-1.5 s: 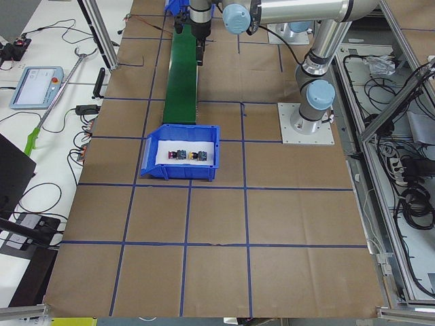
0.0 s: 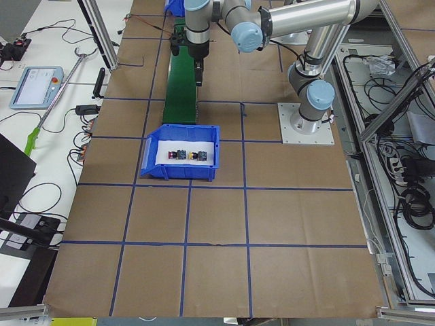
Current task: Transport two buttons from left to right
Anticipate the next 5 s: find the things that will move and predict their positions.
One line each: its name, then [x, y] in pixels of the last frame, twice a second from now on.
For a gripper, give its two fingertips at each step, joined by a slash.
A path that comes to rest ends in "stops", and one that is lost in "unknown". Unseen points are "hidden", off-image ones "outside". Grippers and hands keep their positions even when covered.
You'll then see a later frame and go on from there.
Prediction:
yellow-capped push button: [198, 156] [198, 156] [198, 156] [198, 156] [198, 156] [198, 156] [198, 156] [198, 156] [197, 154] [191, 139] [183, 121]
robot's left gripper: [199, 84]/[199, 68] [207, 122]/[205, 103] [206, 141]/[205, 121] [201, 154]/[200, 135] [195, 157]/[195, 140] [193, 160]/[194, 143] [196, 162]/[197, 146] [196, 161]/[197, 149] [195, 159]/[195, 152] [192, 149]/[192, 141] [182, 133]/[183, 125]

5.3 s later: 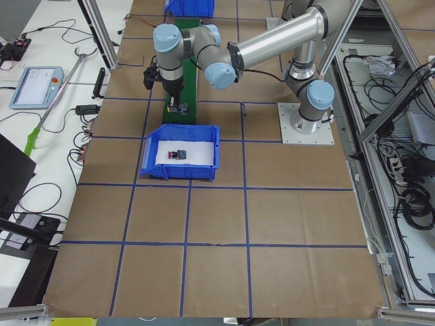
yellow-capped push button: [178, 109] [178, 96] [178, 97] [178, 98] [178, 97] [179, 94] [179, 91] [179, 88] hidden hidden hidden
robot's left gripper: [177, 115]/[178, 107] [179, 97]/[179, 91] [175, 100]/[175, 94] [177, 103]/[178, 95] [177, 104]/[177, 90] [175, 94]/[175, 80] [172, 92]/[173, 77] [170, 111]/[172, 94] [164, 136]/[168, 118] [161, 148]/[165, 130] [165, 153]/[168, 136]

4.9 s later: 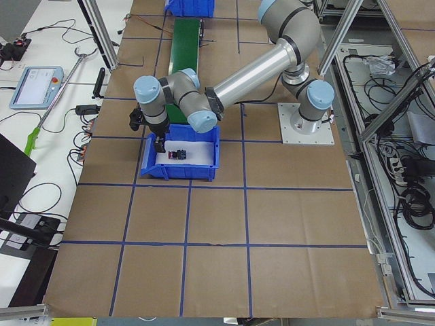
yellow-capped push button: hidden hidden [180, 73] [181, 71] [181, 69] [181, 67] hidden hidden hidden [182, 55] hidden
red-capped push button: [177, 155] [177, 155] [177, 155] [177, 154] [175, 153] [173, 147] [173, 134] [174, 122] [176, 108] [177, 94] [179, 101]
robot's left gripper: [164, 152]/[168, 135] [167, 158]/[171, 142] [172, 161]/[175, 145] [173, 160]/[175, 147] [172, 157]/[173, 151] [167, 148]/[168, 141] [169, 133]/[170, 127] [168, 115]/[170, 109] [170, 91]/[172, 86] [175, 96]/[175, 91] [176, 105]/[177, 100]
robot's right gripper: outside outside outside outside outside outside outside outside outside [199, 5]/outside [194, 9]/outside

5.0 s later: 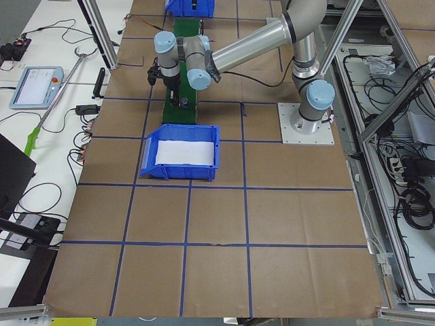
red-capped push button: [179, 102] [181, 103] [181, 101] [181, 98] [182, 95] [182, 91] [182, 88] [183, 85] [183, 82] [183, 78] [184, 75]
robot's left gripper: [177, 105]/[177, 101] [179, 110]/[180, 102] [178, 107]/[179, 94] [181, 92]/[183, 78] [188, 75]/[189, 61] [195, 70]/[197, 56] [199, 69]/[201, 55] stops
robot's right gripper: [193, 9]/[194, 0] [185, 15]/[186, 6] [178, 16]/[179, 7] [177, 15]/[180, 6] [178, 15]/[180, 6] [179, 16]/[181, 7] [180, 21]/[183, 12] [181, 30]/[185, 21] [183, 35]/[186, 27] [184, 33]/[185, 28] [182, 10]/[183, 6]

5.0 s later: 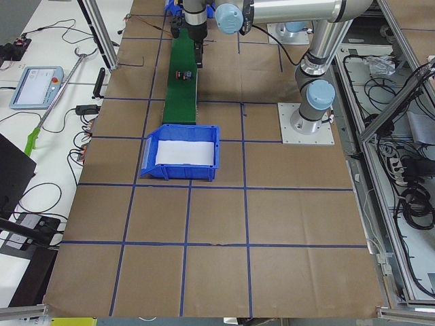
red-capped push button: [184, 75] [184, 72] [184, 69] [184, 66] [184, 63] [185, 60] [185, 57] [185, 54] [186, 52] [186, 49] [186, 46]
robot's right gripper: [182, 6]/[183, 2] outside outside outside [204, 0]/outside [203, 2]/outside outside outside outside outside outside

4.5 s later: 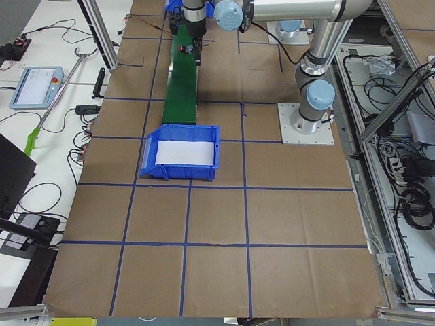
red-capped push button: [186, 49] [186, 46] [186, 44] [186, 41] [187, 39] [187, 36] [187, 34] [187, 31] [187, 29] hidden hidden
robot's right gripper: outside outside outside outside [198, 1]/outside [191, 14]/[192, 6] [186, 25]/[187, 16] [187, 33]/[188, 24] [188, 32]/[190, 25] [189, 24]/[190, 19] outside

